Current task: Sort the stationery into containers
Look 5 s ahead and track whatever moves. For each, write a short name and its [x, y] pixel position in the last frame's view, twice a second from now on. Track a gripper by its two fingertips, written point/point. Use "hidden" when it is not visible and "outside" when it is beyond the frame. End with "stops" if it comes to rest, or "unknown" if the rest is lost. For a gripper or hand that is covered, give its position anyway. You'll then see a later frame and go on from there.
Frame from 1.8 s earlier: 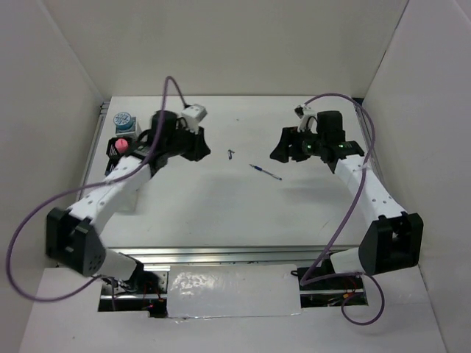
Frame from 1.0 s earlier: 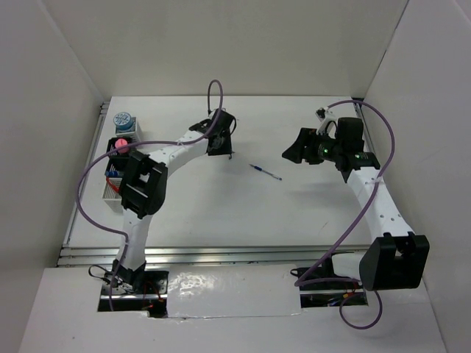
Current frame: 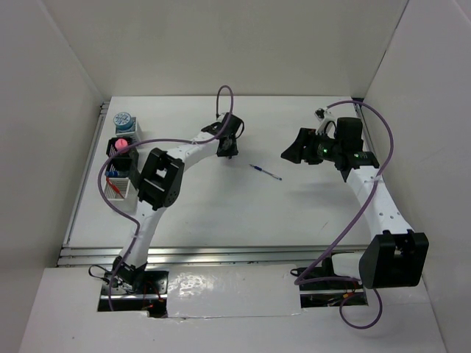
blue pen cap: [230, 156] [234, 162] [238, 168] [241, 171] [242, 169] [243, 168] stops
robot's left gripper: [225, 155]/[232, 154] [223, 163]/[225, 163] [233, 157]/[235, 157] [238, 170]/[239, 171] [239, 166]/[241, 167] [240, 167]/[242, 169] [242, 167]/[244, 168] [243, 169]/[244, 170] [237, 161]/[252, 173] [227, 162]/[238, 175] [237, 170]/[244, 180]
robot's right gripper: [282, 155]/[296, 155] [279, 155]/[292, 155] [260, 161]/[270, 164] [247, 159]/[254, 166] [244, 162]/[249, 169] [244, 163]/[247, 167] [244, 165]/[247, 168] [245, 167]/[245, 167] [247, 167]/[247, 167] [255, 160]/[255, 160] [249, 163]/[249, 163]

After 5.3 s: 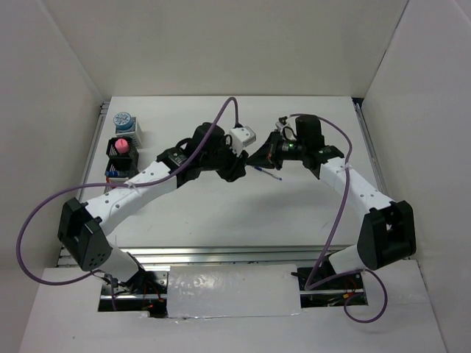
blue ballpoint pen: [266, 172] [266, 172] [266, 172] [266, 172] [266, 172] [266, 172] [253, 187] [236, 206] [222, 220] [220, 224] [219, 227]
blue pen cap: [245, 165] [234, 165] [221, 165] [207, 165] [203, 168] [201, 171] [199, 181] [197, 193] [196, 204] [196, 210] [197, 215]
robot's left gripper: [240, 167]/[246, 173] [241, 169]/[243, 170] [221, 169]/[223, 170] [207, 173]/[208, 174] [202, 176]/[204, 177] [201, 176]/[202, 178] [196, 181]/[196, 184] [193, 198]/[193, 200] [195, 199]/[195, 201] [196, 206]/[196, 208] [197, 207]/[197, 209]
robot's right gripper: [246, 162]/[246, 162] [245, 160]/[246, 161] [271, 141]/[273, 142] [267, 174]/[269, 171] [274, 177]/[276, 174] [275, 176]/[275, 176] [257, 189]/[257, 189] [241, 216]/[241, 216] [234, 227]/[234, 227] [232, 233]/[232, 233] [232, 234]/[232, 234]

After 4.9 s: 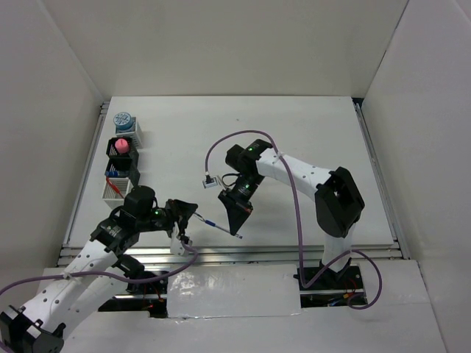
blue ballpoint pen: [219, 227] [219, 227] [219, 226] [219, 224] [222, 231] [224, 227] [222, 180] [211, 146] [211, 141] [216, 144] [217, 143]
blue pen cap: [197, 215] [197, 215] [199, 216] [202, 216] [206, 223] [209, 224] [210, 191] [206, 164] [206, 160] [210, 161] [212, 161]
robot's left gripper: [197, 207]/[197, 209] [199, 208]/[198, 210] [201, 210]/[200, 212] [204, 210]/[203, 213] [208, 219]/[208, 221] [210, 223]/[210, 226] [215, 190]/[216, 192] [214, 169]/[215, 171] [214, 167]/[215, 168] [219, 169]/[220, 170] [220, 168]/[221, 169]
robot's right gripper: [232, 234]/[232, 234] [233, 234]/[233, 234] [230, 232]/[230, 232] [230, 230]/[230, 230] [226, 223]/[230, 222] [256, 156]/[260, 156] [290, 124]/[299, 113] [252, 116]/[258, 107] [226, 102]/[232, 106] [219, 100]/[223, 104] [212, 108]/[215, 110]

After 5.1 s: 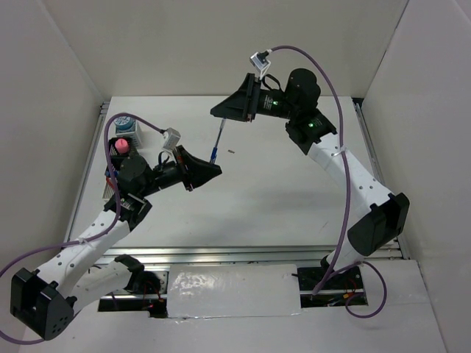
blue ballpoint pen: [217, 143] [217, 141] [217, 140] [216, 139] [217, 140] [217, 141] [219, 142] [222, 143] [227, 147] [227, 156] [230, 170]
blue pen cap: [212, 160] [213, 159] [214, 158] [214, 156] [214, 157] [215, 158] [216, 159] [218, 160] [221, 164] [219, 172] [222, 184]
robot's left gripper: [220, 168]/[221, 169] [221, 167]/[222, 168] [223, 164]/[224, 165] [223, 163]/[223, 163] [222, 163]/[223, 163] [222, 165]/[223, 166] [222, 166]/[223, 167] [226, 166]/[227, 167] [228, 173]/[229, 174] [225, 182]/[226, 182] [225, 198]/[226, 197]
robot's right gripper: [210, 110]/[213, 112] [211, 115]/[212, 115] [207, 111]/[208, 110] [207, 111]/[207, 111] [209, 112]/[209, 112] [209, 115]/[210, 115] [210, 115]/[211, 115] [214, 112]/[219, 112] [252, 71]/[260, 67] [262, 178]/[264, 156] [242, 181]/[237, 163]

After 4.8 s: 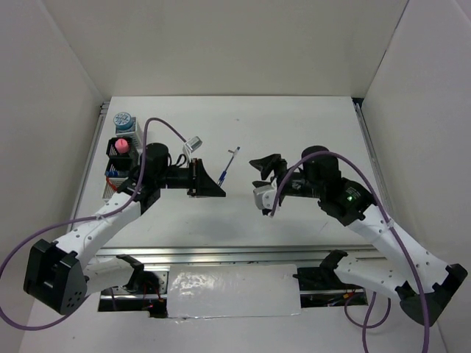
blue ballpoint pen: [228, 168] [233, 175] [237, 174] [246, 157] [231, 164] [225, 167] [202, 157] [134, 164] [107, 175] [111, 181] [114, 187]
blue pen cap: [220, 182] [224, 188] [228, 184] [232, 152] [219, 147] [215, 149] [194, 142] [127, 149] [101, 161] [105, 170] [109, 178]
robot's left gripper: [225, 194]/[225, 193] [227, 201]/[228, 201] [223, 196]/[227, 194] [180, 150]/[185, 155] [206, 145]/[210, 157] [217, 141]/[218, 147] [209, 134]/[209, 134] [114, 144]/[114, 144] [101, 152]/[101, 152] [102, 154]/[102, 154] [107, 168]/[114, 167]
robot's right gripper: [252, 182]/[249, 162] [234, 180]/[227, 165] [234, 169]/[233, 167] [243, 160]/[243, 158] [219, 172]/[219, 171] [214, 175]/[214, 174] [213, 167]/[217, 152] [253, 130]/[263, 120] [255, 137]/[266, 125] [258, 141]/[268, 128] [260, 143]/[270, 131]

